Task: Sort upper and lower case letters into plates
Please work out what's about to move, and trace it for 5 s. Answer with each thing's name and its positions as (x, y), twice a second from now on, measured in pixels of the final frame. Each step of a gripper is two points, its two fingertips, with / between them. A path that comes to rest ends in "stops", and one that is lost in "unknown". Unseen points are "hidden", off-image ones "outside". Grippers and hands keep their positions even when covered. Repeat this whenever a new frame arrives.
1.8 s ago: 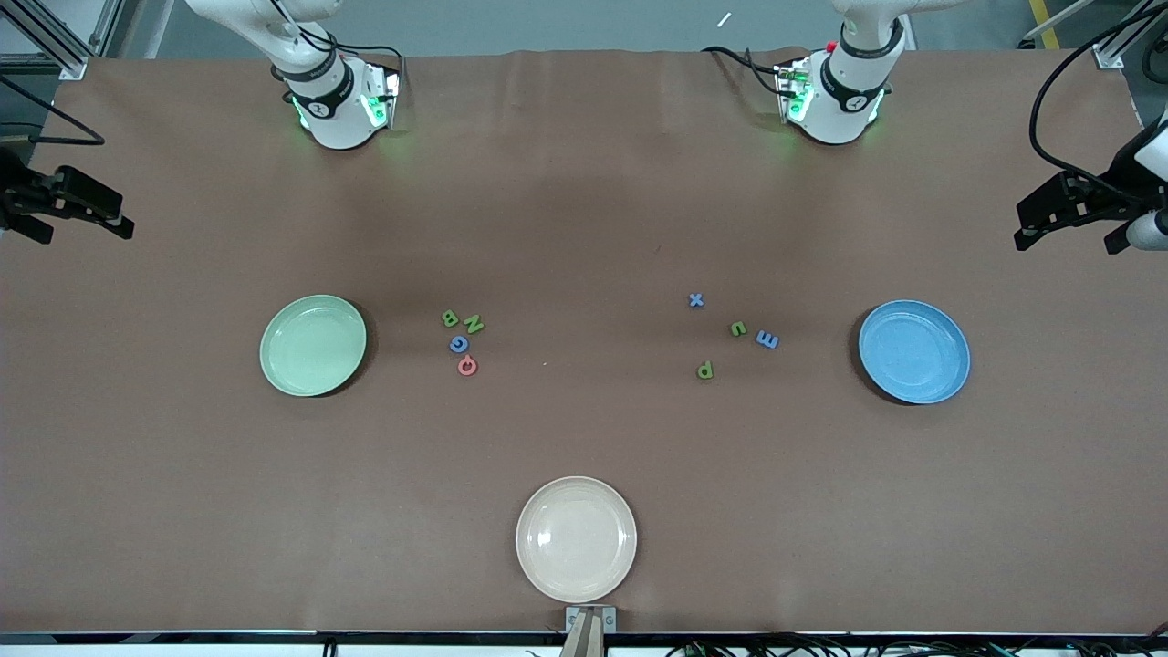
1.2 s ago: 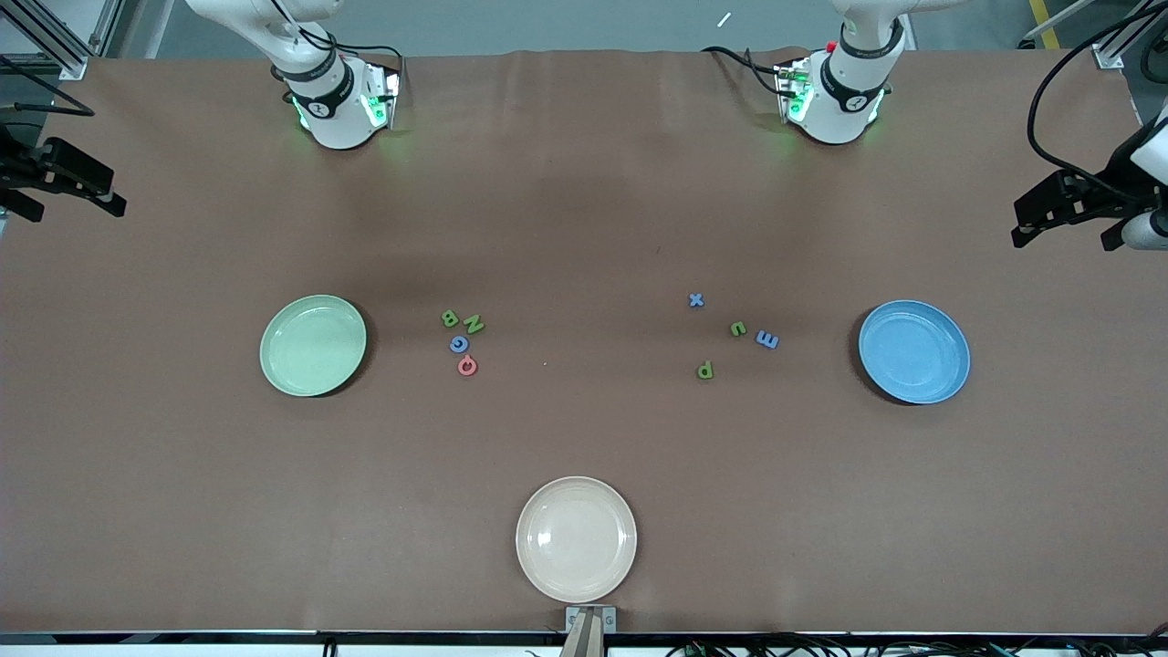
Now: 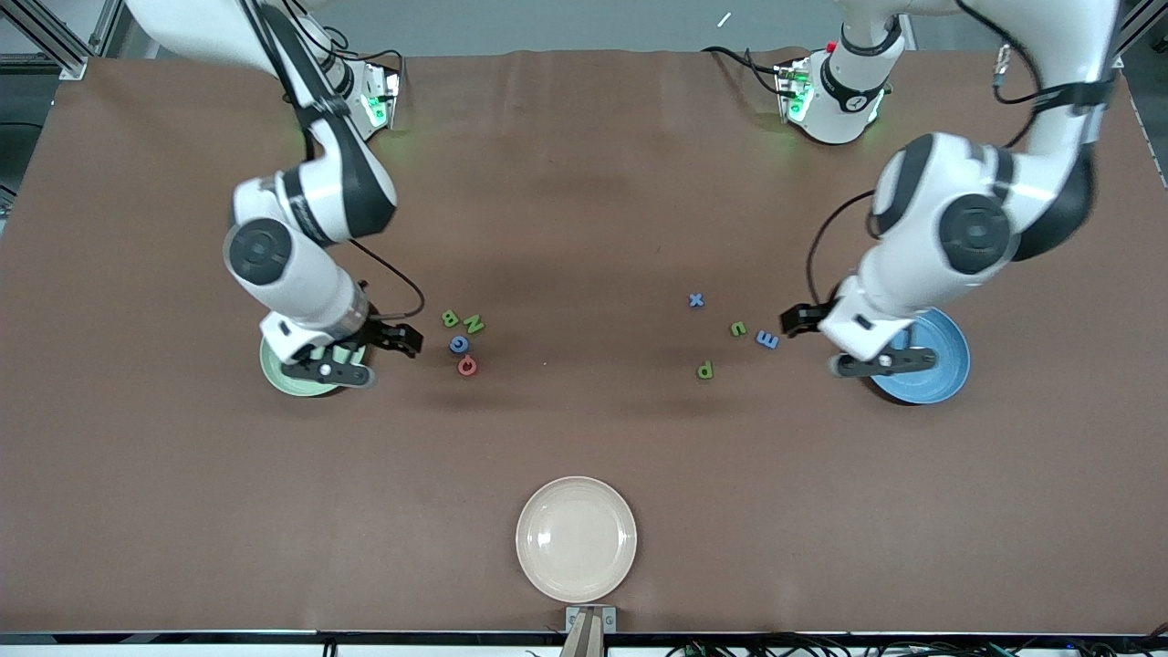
robot's left gripper: (789, 332)/(845, 328) (712, 344)/(760, 334) (692, 376)/(738, 367) (681, 378)/(722, 369) (687, 376)/(716, 371) (693, 377)/(709, 374) (715, 372)/(728, 369) (798, 348)/(814, 348) (880, 336)/(896, 340) (903, 329)/(917, 335) (905, 330)/(919, 336)
robot's right gripper: (361, 347)/(412, 353) (405, 365)/(451, 371) (439, 374)/(482, 380) (447, 375)/(482, 379) (452, 369)/(485, 373) (460, 369)/(477, 371) (385, 370)/(404, 372) (304, 350)/(323, 350) (315, 328)/(334, 328) (319, 332)/(364, 333) (379, 328)/(424, 337)

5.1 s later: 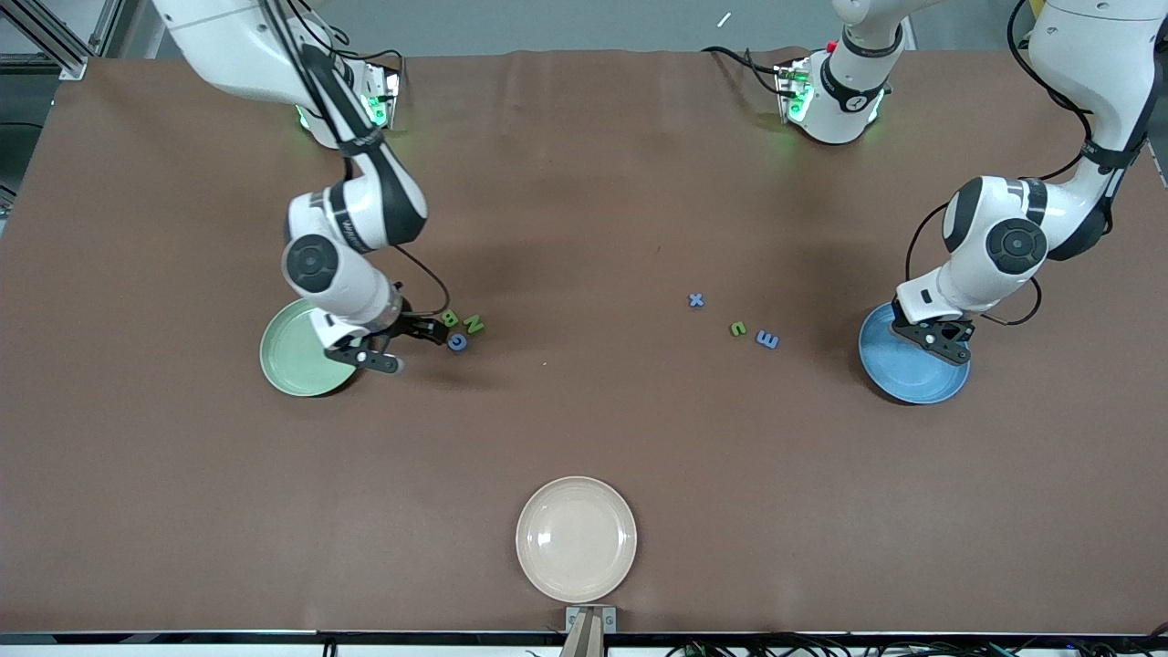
blue letter G: (458, 343) (458, 343) (458, 343) hidden hidden hidden hidden hidden hidden hidden (299, 336)
robot's left gripper: (906, 330)/(919, 337) (903, 327)/(917, 334) (877, 321)/(916, 342) (818, 334)/(867, 354) (758, 339)/(802, 363) (752, 341)/(792, 362) (754, 336)/(787, 354) (756, 337)/(781, 350) (759, 339)/(777, 348) (802, 358)/(820, 370) (899, 352)/(914, 368)
robot's right gripper: (393, 330)/(438, 339) (436, 333)/(478, 344) (442, 337)/(476, 346) (451, 343)/(467, 347) (407, 341)/(424, 345) (326, 340)/(344, 342) (285, 337)/(302, 337) (287, 335)/(308, 335) (275, 331)/(321, 332) (346, 325)/(393, 334) (404, 317)/(445, 333)

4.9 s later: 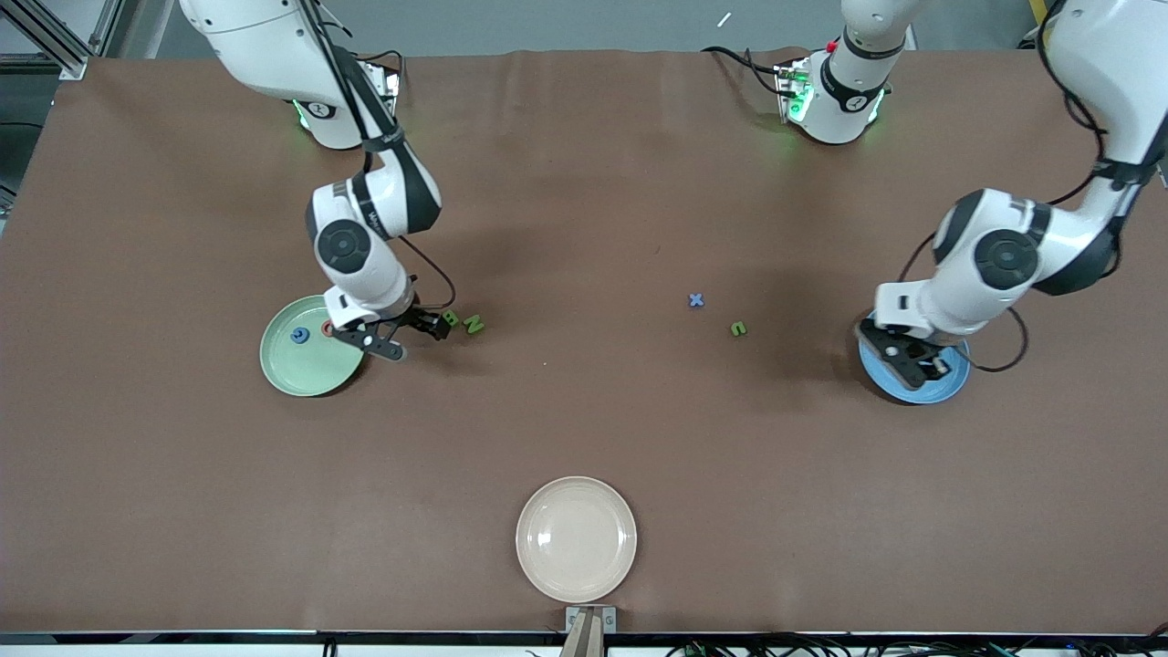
green letter B: (449, 318) hidden hidden hidden hidden hidden (445, 318) hidden hidden (339, 358) (341, 358)
robot's left gripper: (886, 354)/(901, 370) (927, 339)/(939, 357) (924, 340)/(935, 357) (921, 342)/(932, 360) (924, 341)/(935, 361) (903, 333)/(924, 366) (825, 324)/(866, 357) (752, 327)/(803, 331) (731, 339)/(777, 329) (720, 332)/(761, 323) (724, 336)/(752, 327)
robot's right gripper: (397, 320)/(439, 335) (416, 314)/(457, 330) (415, 314)/(455, 331) (422, 311)/(462, 328) (427, 311)/(462, 326) (430, 311)/(464, 324) (438, 310)/(455, 317) (376, 322)/(394, 328) (305, 343)/(324, 347) (326, 351)/(344, 354) (317, 344)/(352, 350)

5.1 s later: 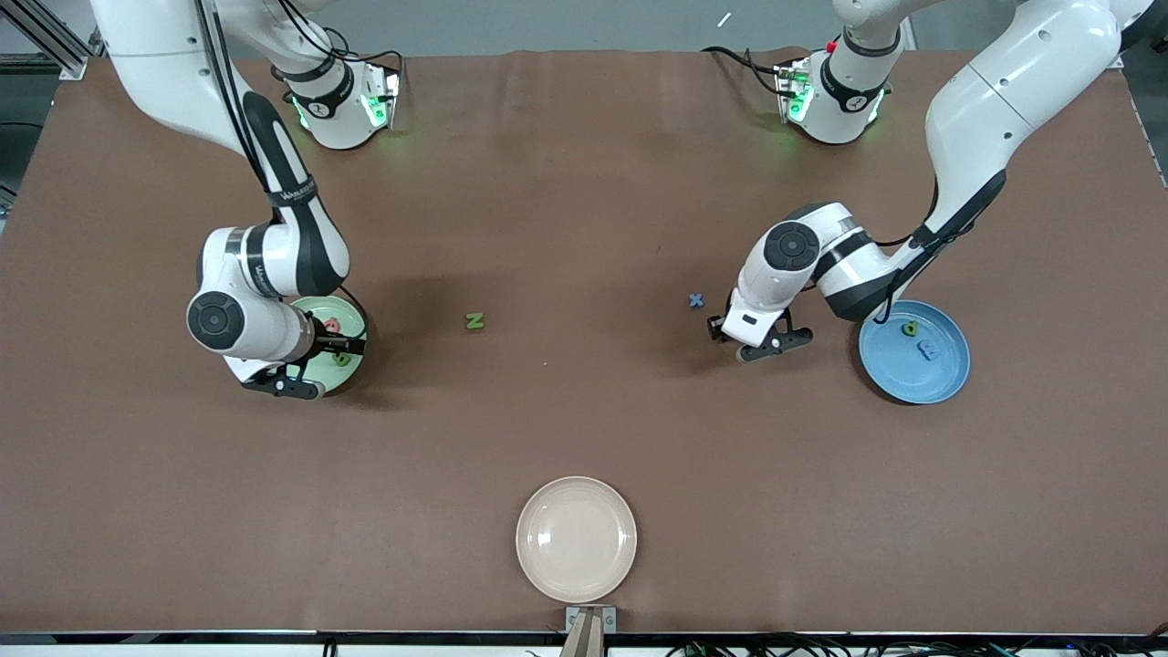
green letter N: (474, 323) (474, 323) hidden hidden hidden (474, 323) hidden hidden hidden (307, 372) (307, 372)
robot's left gripper: (722, 337)/(748, 328) (728, 337)/(740, 333) (740, 346)/(753, 343) (805, 354)/(819, 355) (852, 350)/(865, 353) (883, 340)/(896, 345) (887, 338)/(900, 343) (886, 338)/(898, 343) (880, 338)/(902, 346) (862, 326)/(909, 346) (802, 310)/(852, 322)
robot's right gripper: (313, 339)/(357, 347) (397, 325)/(445, 330) (436, 331)/(482, 332) (451, 327)/(494, 329) (462, 324)/(493, 326) (467, 325)/(483, 328) (431, 340)/(447, 344) (335, 362)/(352, 363) (290, 374)/(307, 374) (287, 375)/(314, 375) (263, 369)/(311, 368)

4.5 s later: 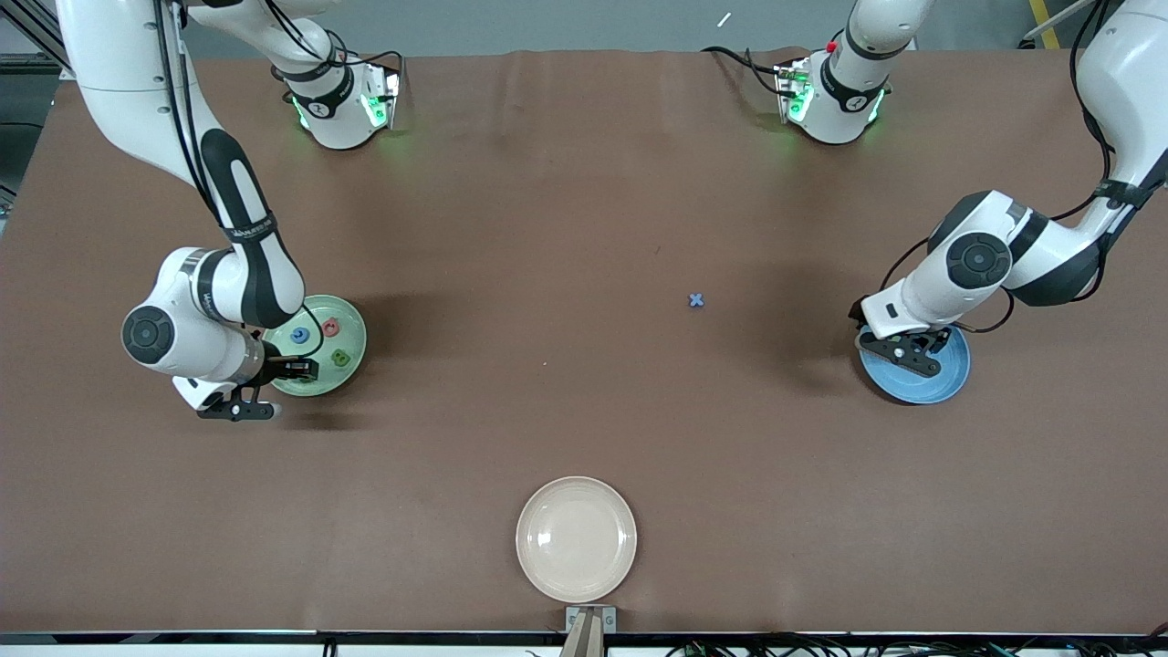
robot's left gripper: (862, 326)/(909, 346) (801, 310)/(852, 321) (730, 309)/(779, 303) (686, 311)/(728, 298) (678, 308)/(712, 299) (681, 305)/(706, 298) (684, 304)/(704, 299) (686, 304)/(698, 301) (713, 319)/(726, 316) (809, 337)/(824, 338) (875, 344)/(889, 348)
robot's right gripper: (287, 375)/(314, 375) (263, 369)/(310, 368) (169, 368)/(229, 365) (102, 357)/(165, 359) (89, 362)/(154, 363) (97, 367)/(163, 367) (94, 363)/(160, 364) (87, 341)/(150, 344) (79, 314)/(144, 316) (95, 289)/(160, 289) (83, 270)/(150, 271)

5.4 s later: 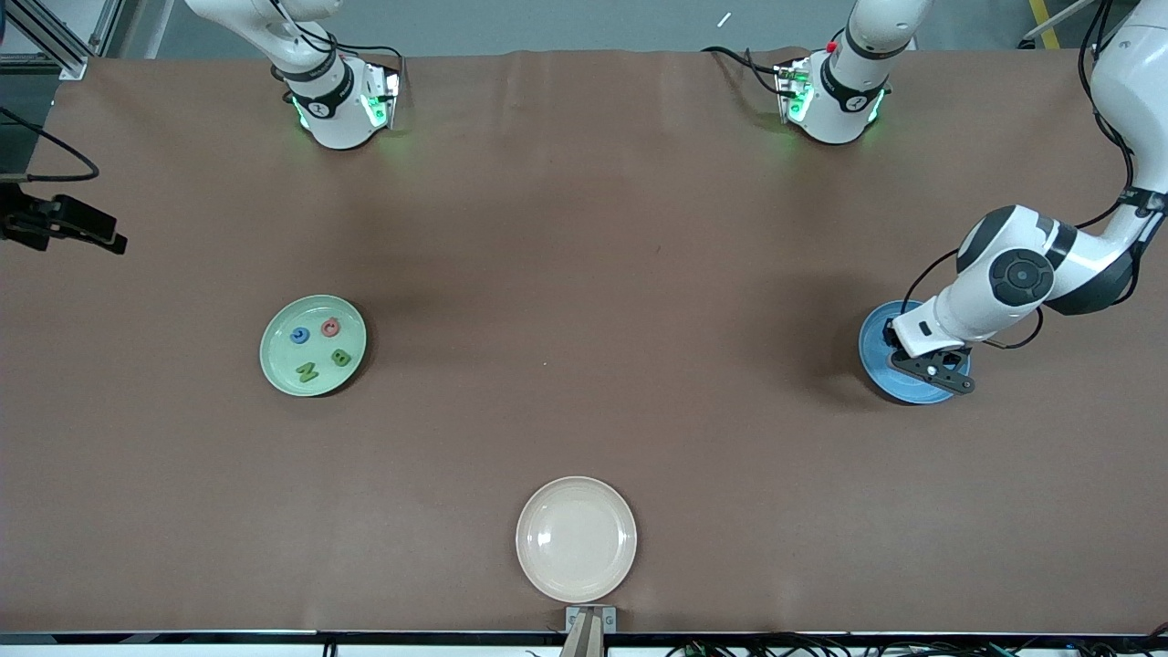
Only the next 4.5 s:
robot's left gripper: (898, 354)/(912, 359) (898, 360)/(911, 366) (887, 355)/(925, 372) (887, 355)/(936, 373) (905, 345)/(954, 361) (927, 327)/(980, 339) (953, 320)/(1011, 331) (971, 309)/(1035, 317) (1007, 269)/(1075, 278) (1039, 236)/(1113, 243)
robot's right gripper: (50, 244)/(121, 247) (38, 230)/(109, 234) (35, 223)/(107, 227) (38, 224)/(109, 228) (42, 224)/(113, 228) (47, 223)/(117, 227) (46, 226)/(115, 230) (42, 230)/(112, 234) stops

